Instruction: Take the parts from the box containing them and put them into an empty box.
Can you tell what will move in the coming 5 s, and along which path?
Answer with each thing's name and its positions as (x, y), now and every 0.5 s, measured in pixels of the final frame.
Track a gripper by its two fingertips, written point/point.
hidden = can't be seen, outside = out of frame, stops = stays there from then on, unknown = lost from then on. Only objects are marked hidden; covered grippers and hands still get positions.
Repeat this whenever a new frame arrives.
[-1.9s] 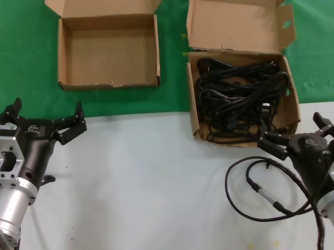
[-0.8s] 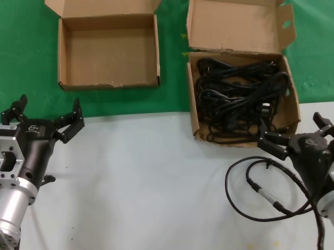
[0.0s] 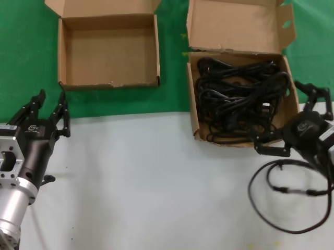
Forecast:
robot's left gripper: (41, 92)/(64, 93) (49, 91)/(57, 91) stops
robot's right gripper: (248, 125)/(294, 83) (256, 145)/(260, 88) (266, 142)/(255, 91) (262, 137)/(250, 94) (255, 126)/(246, 98) (249, 114)/(246, 104) (246, 95)/(245, 90) (254, 107)/(253, 102) (256, 122)/(252, 109) (257, 125)/(251, 100) (250, 120)/(244, 99)

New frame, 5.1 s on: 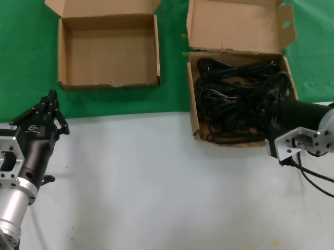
bundled black power cord: (250, 101) (248, 99) (242, 74) (179, 29) (119, 49) (109, 58) (112, 66) (115, 73) stops
robot's right gripper: (248, 119)/(243, 101) (242, 111)/(240, 103) (235, 83)/(234, 75) (172, 39)/(172, 29) (110, 55)/(109, 46) (103, 73)/(102, 64) (112, 71)/(110, 63) (114, 70)/(111, 57) (128, 44)/(129, 10) (165, 30)/outside (175, 30)/outside

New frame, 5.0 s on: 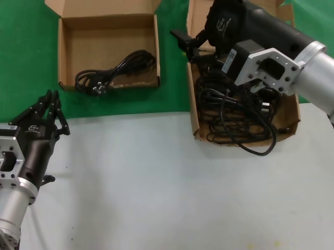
robot's left gripper: (50, 91)/(55, 91) (44, 92)/(60, 93) (31, 96)/(68, 97) (22, 100)/(73, 102) (16, 103)/(75, 105) stops
robot's right gripper: (175, 30)/outside (181, 40)/outside (194, 54)/outside (212, 69)/(266, 28) (233, 89)/(289, 64) (255, 113)/(310, 102) (258, 117)/(313, 108) stops

